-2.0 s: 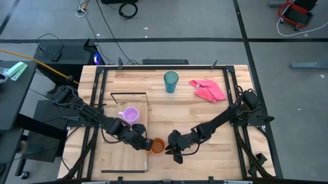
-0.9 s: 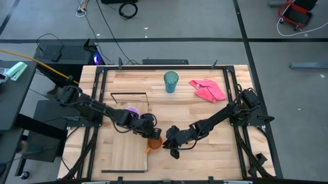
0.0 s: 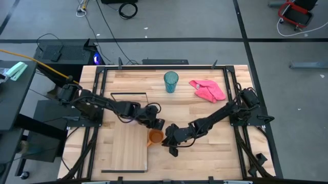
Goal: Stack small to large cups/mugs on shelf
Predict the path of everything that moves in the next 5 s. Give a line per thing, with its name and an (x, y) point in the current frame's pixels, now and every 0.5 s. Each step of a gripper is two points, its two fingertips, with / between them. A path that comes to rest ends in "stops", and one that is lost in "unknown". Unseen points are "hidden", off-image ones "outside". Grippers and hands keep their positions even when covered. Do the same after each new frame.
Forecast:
robot's left gripper: (161, 127)/(162, 127) (165, 137)/(165, 137) (147, 143)/(147, 143) (151, 149)/(151, 150) (150, 146)/(150, 146) (150, 142)/(150, 142) (151, 138)/(151, 138) stops
robot's right gripper: (162, 144)/(162, 142) (167, 148)/(167, 146) (167, 131)/(167, 129) (163, 124)/(163, 122) (160, 125)/(160, 123) (161, 129)/(161, 127) (163, 133)/(163, 131) (166, 139)/(166, 137) (167, 141)/(166, 139) (166, 136)/(166, 135) (168, 136)/(168, 134)

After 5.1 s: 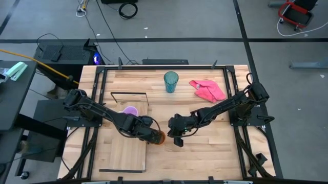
orange mug: (158, 137) (158, 137) (158, 137) (158, 138) (158, 138) (157, 139) (156, 139) (135, 136) (128, 134) (128, 134) (130, 136)
robot's left gripper: (151, 137)/(152, 137) (148, 136)/(149, 136) (148, 133)/(151, 134) (150, 135)/(152, 136) (151, 136)/(153, 137) (151, 135)/(152, 136) (151, 134)/(151, 134) (127, 133)/(127, 134) (120, 129)/(121, 129) (123, 132)/(123, 132) (124, 133)/(124, 133)
robot's right gripper: (168, 135)/(168, 133) (168, 135)/(168, 132) (168, 136)/(169, 132) (169, 135)/(169, 132) (171, 136)/(172, 132) (173, 137)/(174, 134) (177, 134)/(177, 130) (179, 131)/(180, 127) stops

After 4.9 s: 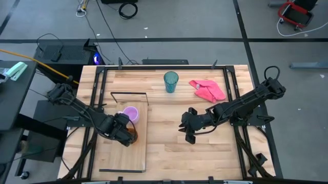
robot's left gripper: (124, 133)/(124, 133) (122, 132)/(123, 133) (121, 131)/(123, 132) (119, 128)/(123, 130) (113, 115)/(116, 117) (113, 113)/(115, 114) (120, 118)/(121, 118) (121, 116)/(122, 117) (123, 114)/(123, 115) (121, 113)/(122, 113) (113, 121)/(114, 121)
robot's right gripper: (179, 130)/(179, 127) (179, 130)/(179, 127) (179, 130)/(179, 127) (177, 130)/(177, 126) (165, 110)/(165, 109) (157, 111)/(157, 111) (143, 116)/(143, 116) (139, 119)/(139, 119) (139, 115)/(139, 115) (139, 114)/(139, 114) (142, 126)/(142, 126)

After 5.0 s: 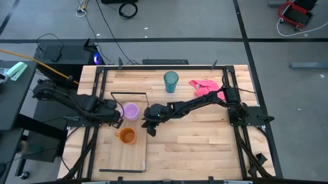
robot's left gripper: (113, 121)/(114, 121) (111, 133)/(111, 133) (114, 137)/(114, 137) (119, 139)/(119, 139) (121, 139)/(121, 139) (121, 137)/(122, 138) (122, 137)/(122, 137) (121, 136)/(121, 137) (122, 127)/(123, 127) (126, 118)/(126, 118) (134, 105)/(134, 105)
robot's right gripper: (142, 126)/(142, 126) (141, 126)/(141, 126) (141, 132)/(141, 132) (140, 134)/(140, 134) (139, 134)/(139, 134) (139, 132)/(139, 132) (141, 133)/(141, 133) (140, 132)/(140, 132) (139, 130)/(139, 130) (139, 128)/(139, 128) (144, 121)/(144, 121)

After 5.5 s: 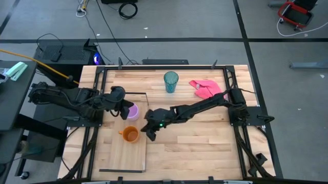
robot's left gripper: (134, 104)/(134, 104) (132, 104)/(133, 105) (132, 104)/(133, 105) (123, 107)/(123, 107) (132, 98)/(133, 98) (136, 79)/(136, 79) (132, 75)/(133, 75) (128, 80)/(129, 81) stops
robot's right gripper: (141, 131)/(141, 131) (139, 134)/(139, 134) (139, 135)/(139, 135) (140, 127)/(140, 127) (153, 95)/(153, 95) (177, 66)/(178, 65) (178, 65)/(180, 64) (175, 72)/(176, 71) (176, 75)/(177, 74) (177, 77)/(178, 76) (177, 77)/(178, 76)

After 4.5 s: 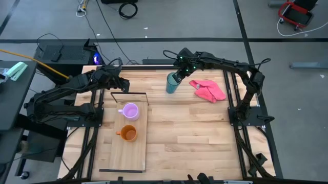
teal tumbler: (173, 82) (173, 82) (173, 83) (170, 81) (177, 95) (175, 130) (167, 144) (165, 147) (165, 147) (166, 147) (163, 144)
robot's left gripper: (128, 80)/(129, 81) (128, 80)/(129, 81) (128, 80)/(129, 81) (128, 82)/(128, 82) (128, 82)/(128, 82) (128, 82)/(128, 82) (128, 82)/(128, 82) (127, 83)/(128, 83) (127, 83)/(127, 83) (127, 84)/(127, 84) (135, 88)/(135, 88)
robot's right gripper: (177, 77)/(178, 76) (177, 77)/(178, 76) (177, 77)/(178, 77) (175, 74)/(175, 74) (182, 85)/(182, 85) (180, 121)/(180, 121) (166, 137)/(166, 136) (165, 140)/(165, 139) (166, 139)/(166, 139) (166, 139)/(166, 138) (162, 137)/(163, 134)

